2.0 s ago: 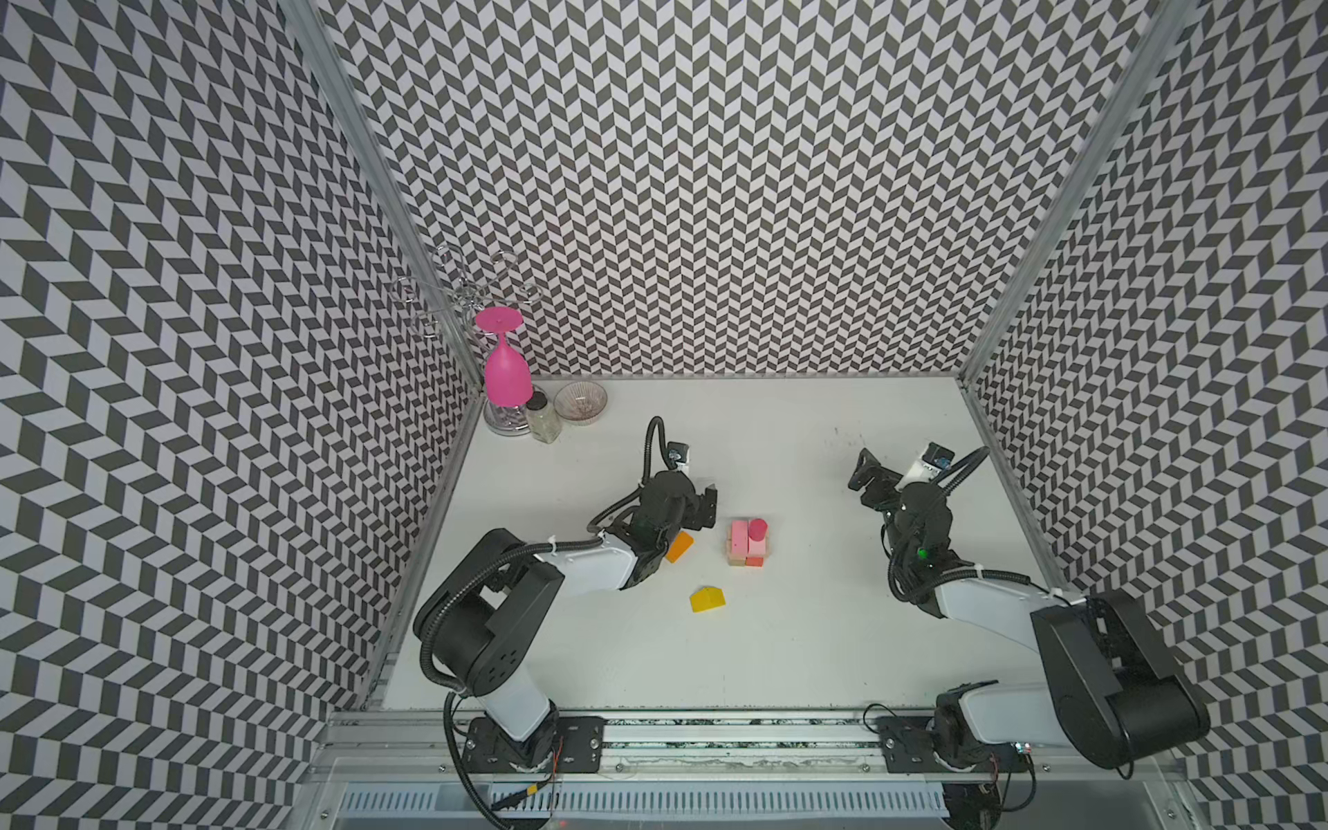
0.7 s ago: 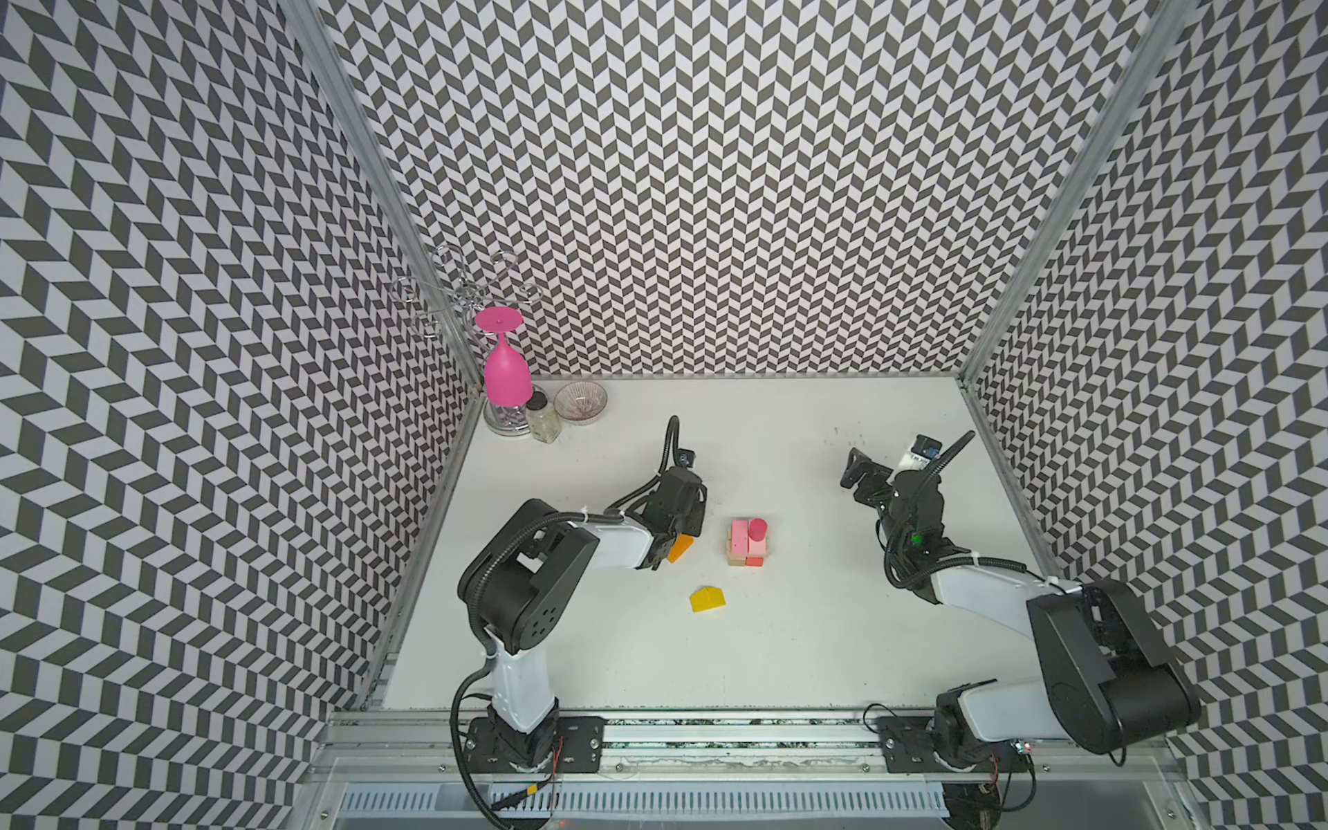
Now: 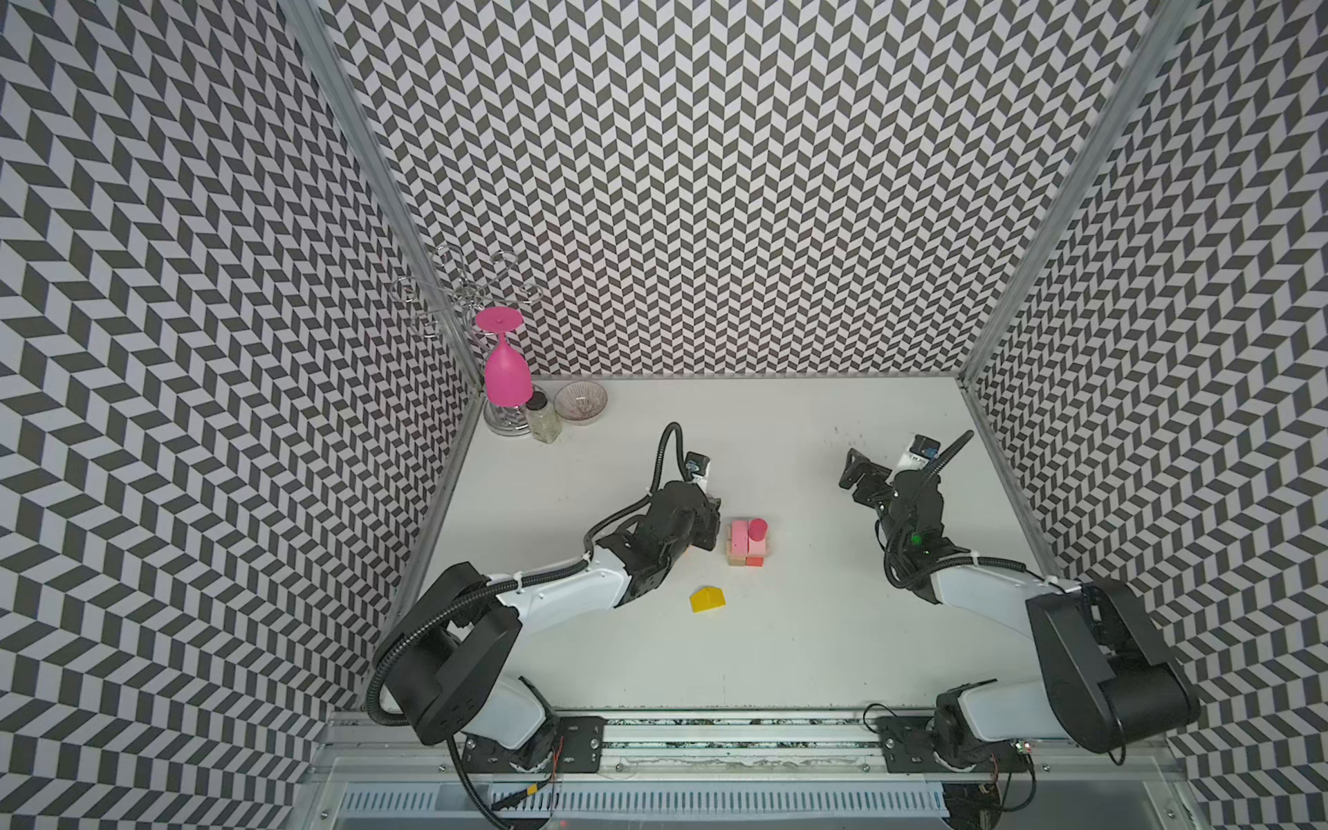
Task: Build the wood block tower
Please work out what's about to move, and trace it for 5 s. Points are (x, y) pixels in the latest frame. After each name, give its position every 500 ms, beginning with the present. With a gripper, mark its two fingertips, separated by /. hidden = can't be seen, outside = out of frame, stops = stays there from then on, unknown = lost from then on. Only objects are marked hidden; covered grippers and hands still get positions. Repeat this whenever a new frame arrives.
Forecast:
left gripper: (703, 508)/(718, 513) (719, 520)/(733, 525) (728, 526)/(743, 532) (730, 527)/(746, 533) (732, 527)/(748, 533) (731, 527)/(748, 533) (730, 527)/(747, 533) (729, 526)/(749, 533) (728, 524)/(752, 532) (715, 514)/(741, 520) (704, 512)/(724, 515)
right gripper: (851, 448)/(909, 454) (849, 448)/(909, 454) (849, 448)/(909, 454) (849, 448)/(909, 454) (849, 448)/(909, 454) (849, 448)/(909, 454) (849, 448)/(909, 454) (849, 448)/(909, 454) (847, 448)/(908, 454) (826, 465)/(877, 468) (798, 491)/(832, 492)

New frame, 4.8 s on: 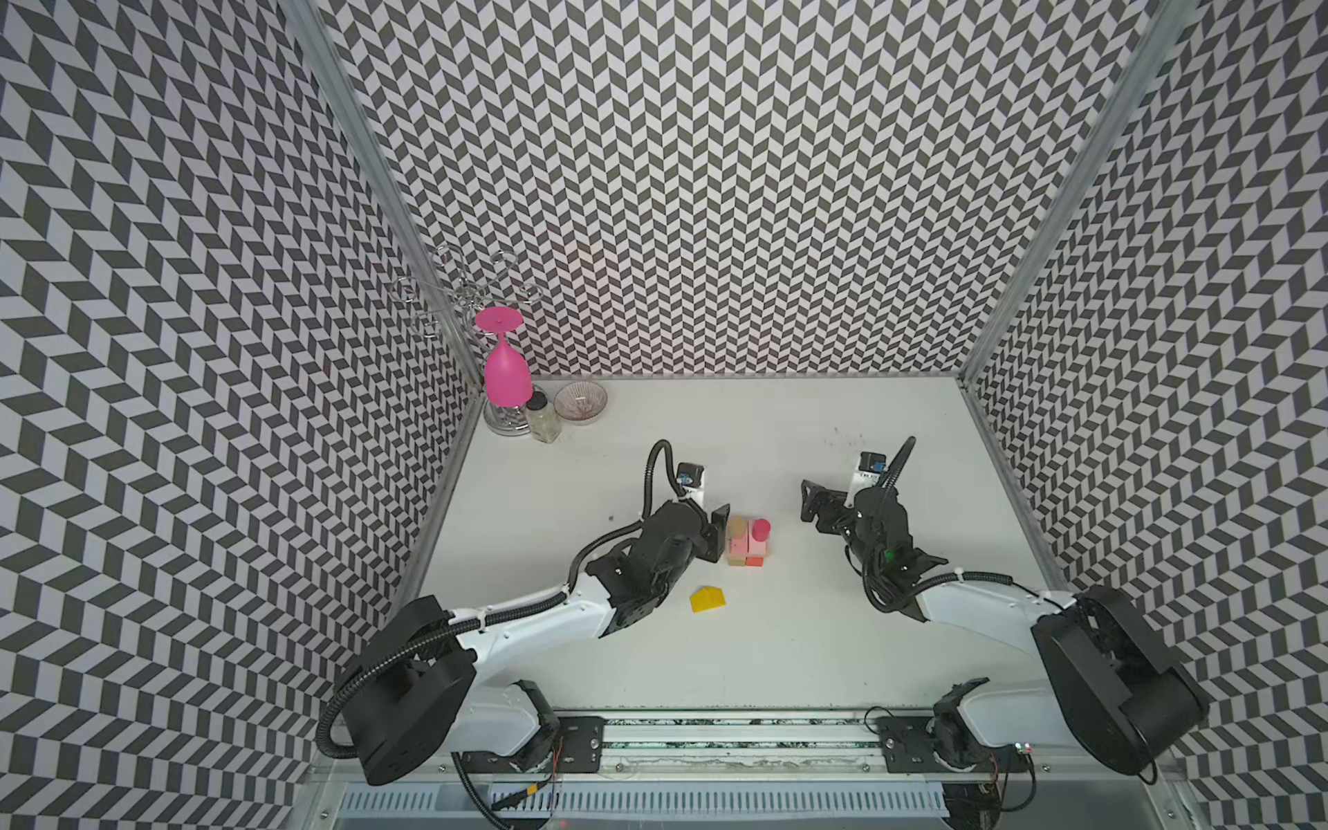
left gripper: (701, 504)/(728, 508) (708, 523)/(718, 525) (715, 521)/(723, 523) (720, 521)/(728, 523) (726, 521)/(734, 523) (720, 519)/(730, 521) (645, 498)/(681, 496) (629, 502)/(664, 497) (620, 505)/(654, 499) (634, 507)/(663, 503) (574, 491)/(618, 486)
right gripper: (805, 481)/(847, 481) (786, 506)/(811, 508) (777, 521)/(793, 523) (770, 529)/(782, 531) (770, 529)/(782, 531) (769, 526)/(782, 528) (780, 506)/(805, 513) (772, 517)/(791, 521) (768, 523)/(785, 525) (778, 514)/(802, 519) (751, 524)/(794, 518)

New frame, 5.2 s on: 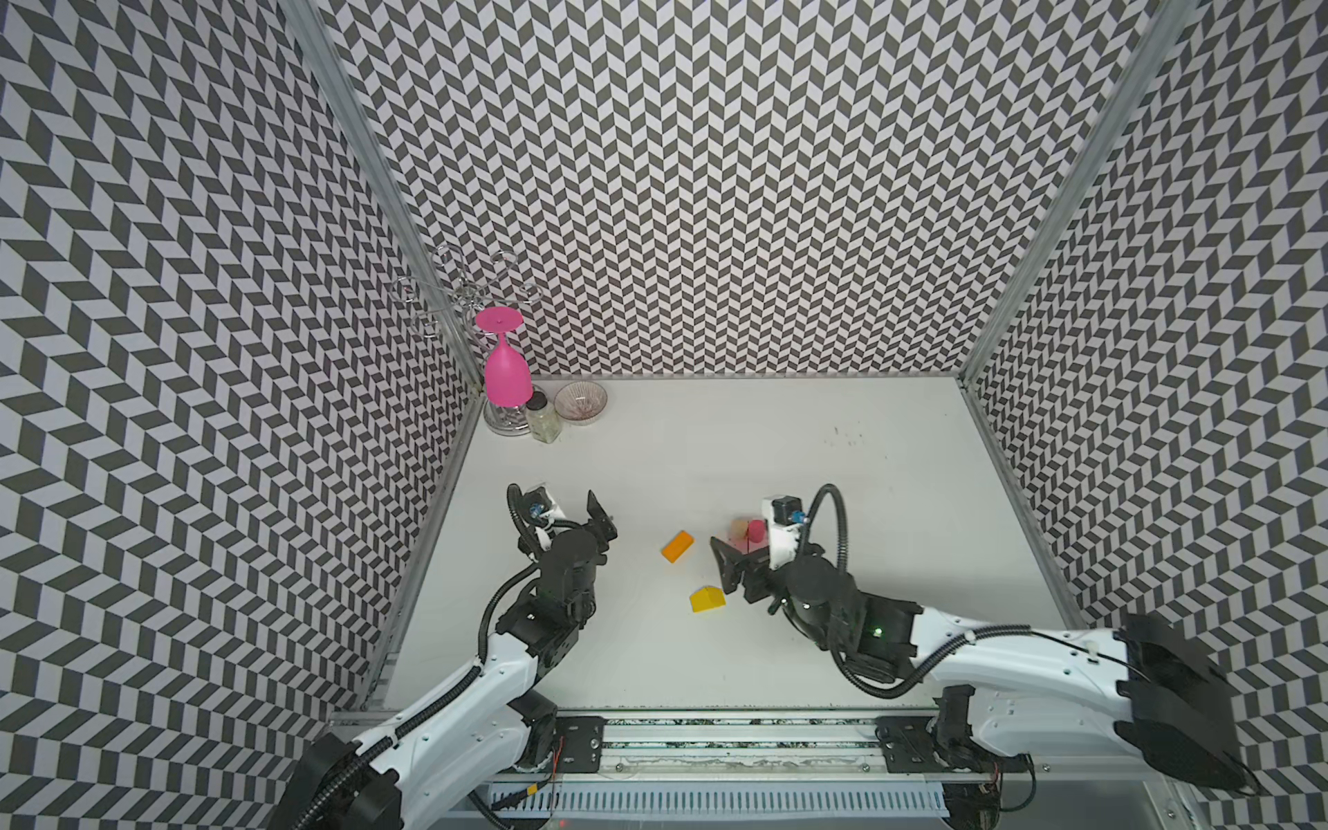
orange rectangular block: (676, 546) hidden hidden hidden hidden hidden (650, 562) hidden hidden hidden hidden
left gripper: (542, 494)/(591, 490) (507, 521)/(562, 500) (487, 537)/(545, 506) stops
right gripper: (712, 537)/(759, 527) (673, 557)/(714, 536) (645, 564)/(684, 541) (634, 570)/(671, 546) (629, 579)/(662, 552) (635, 580)/(663, 553) (638, 580)/(663, 554) (633, 575)/(656, 552) (647, 563)/(671, 541) (662, 551)/(686, 530) (676, 539)/(701, 519)

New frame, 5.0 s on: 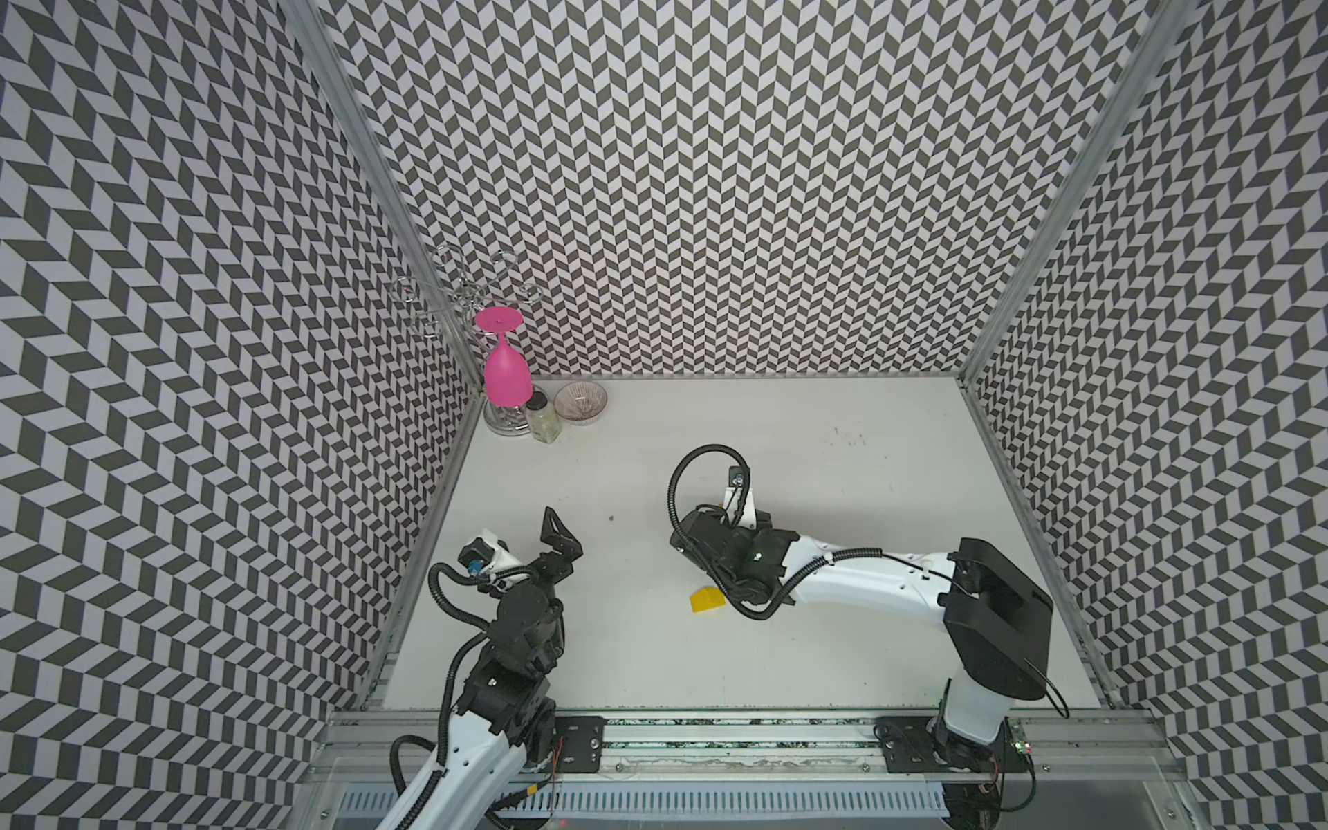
left gripper: (490, 535)/(548, 506) (489, 536)/(548, 507) (488, 537)/(548, 508) (488, 537)/(548, 508) (488, 537)/(548, 508) (489, 537)/(549, 508) (504, 532)/(562, 508) (600, 525)/(646, 516) (669, 526)/(697, 520) (703, 529)/(718, 527) (712, 532)/(725, 530)
right gripper: (676, 539)/(701, 519) (689, 532)/(714, 512) (702, 524)/(727, 505) (702, 519)/(728, 502) (701, 519)/(728, 502) (700, 519)/(730, 501) (706, 517)/(742, 500) (774, 530)/(799, 515) (799, 530)/(815, 522) (786, 523)/(799, 521) (784, 524)/(796, 522)

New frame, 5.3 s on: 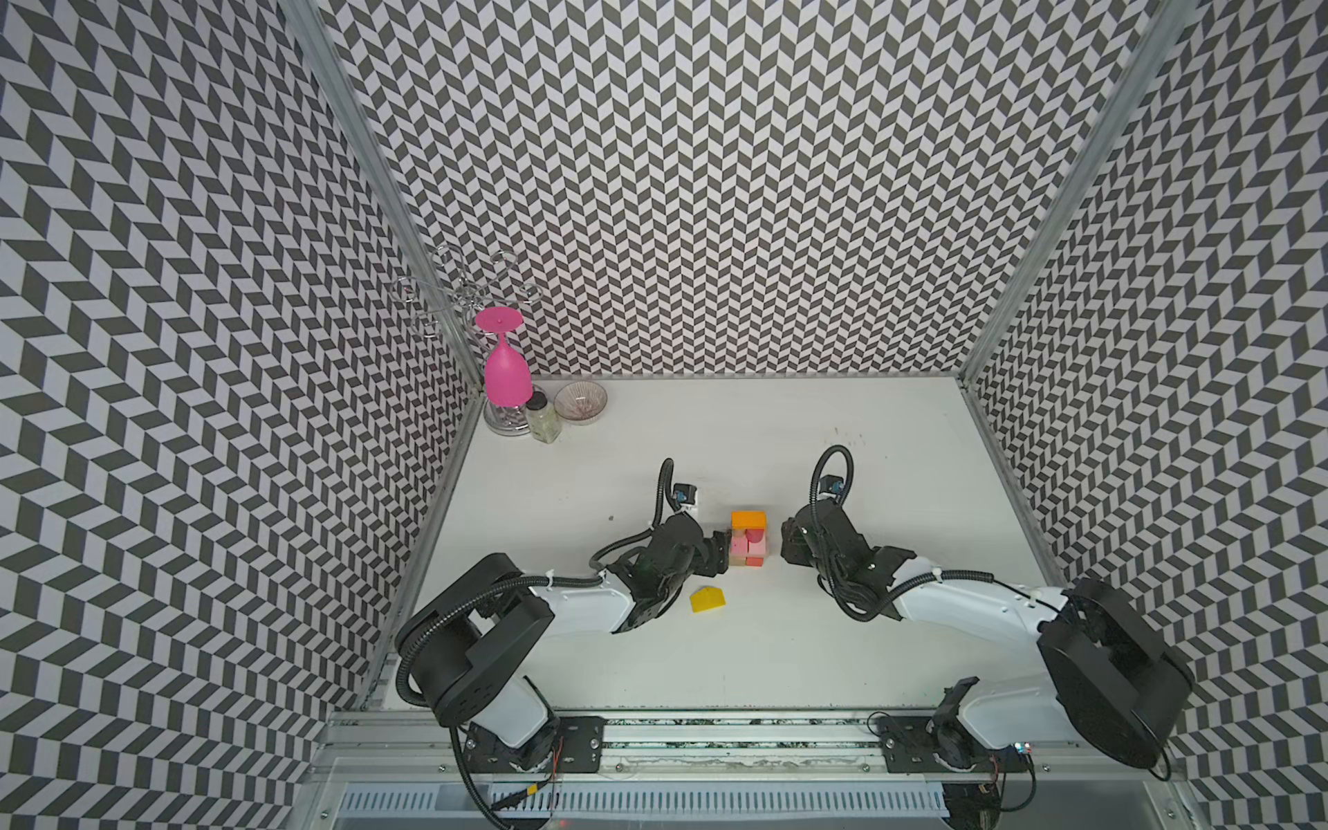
left gripper: (716, 533)/(728, 531) (715, 527)/(727, 525) (719, 520)/(729, 518) (721, 517)/(733, 514) (718, 519)/(730, 517) (670, 519)/(691, 514) (539, 514)/(586, 501) (504, 513)/(558, 498) stops
right gripper: (782, 525)/(795, 523) (779, 524)/(792, 522) (777, 523)/(790, 521) (774, 523)/(786, 521) (777, 525)/(790, 522) (765, 538)/(784, 533) (713, 565)/(745, 558) (699, 615)/(731, 591) (680, 614)/(713, 592) (678, 628)/(708, 599) (685, 627)/(704, 601)

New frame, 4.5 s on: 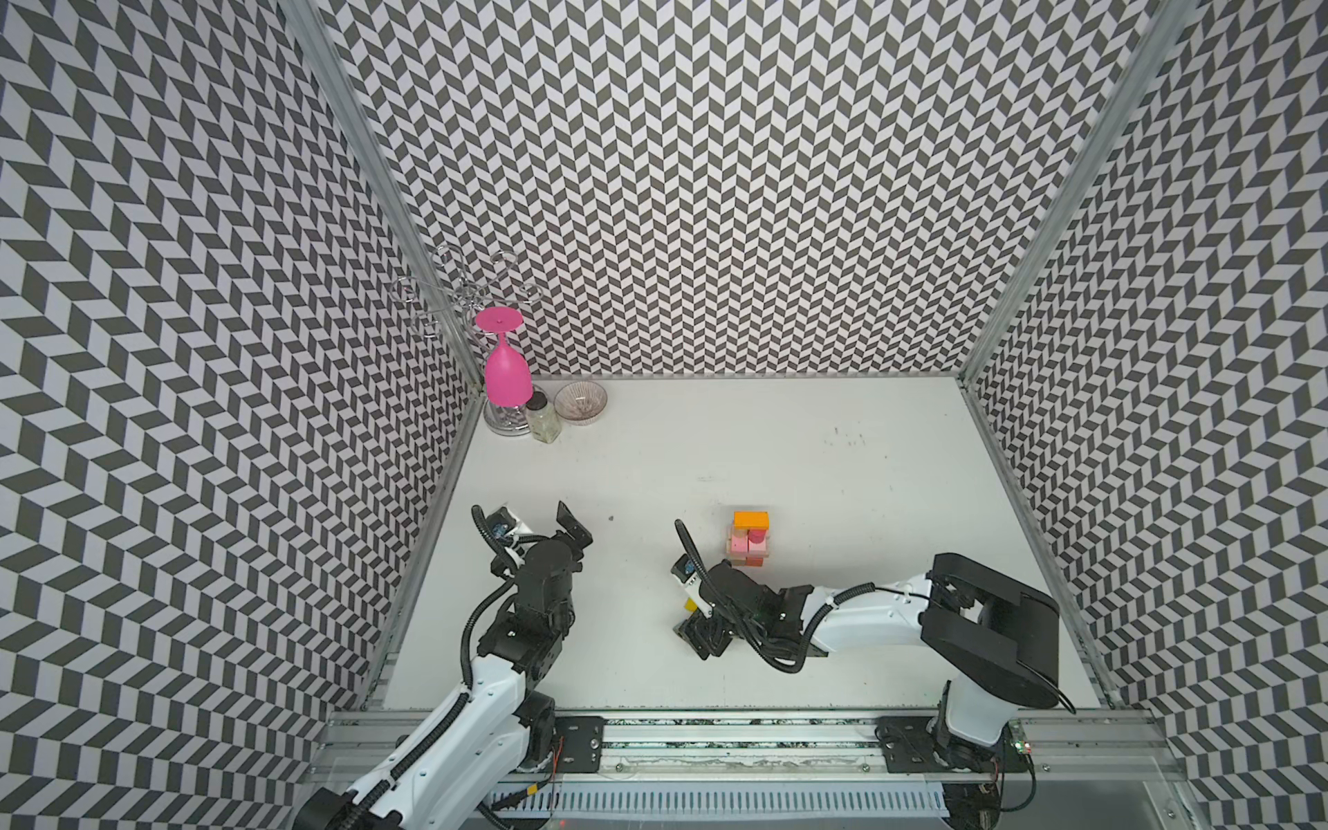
right gripper: (678, 629)/(708, 600) (685, 627)/(704, 601) (690, 623)/(704, 596) (710, 595)/(723, 573) (737, 558)/(755, 543) (709, 534)/(731, 518) (704, 524)/(727, 508) (707, 521)/(732, 507) (708, 521)/(734, 505) (713, 518)/(749, 499) (764, 495)/(820, 484)

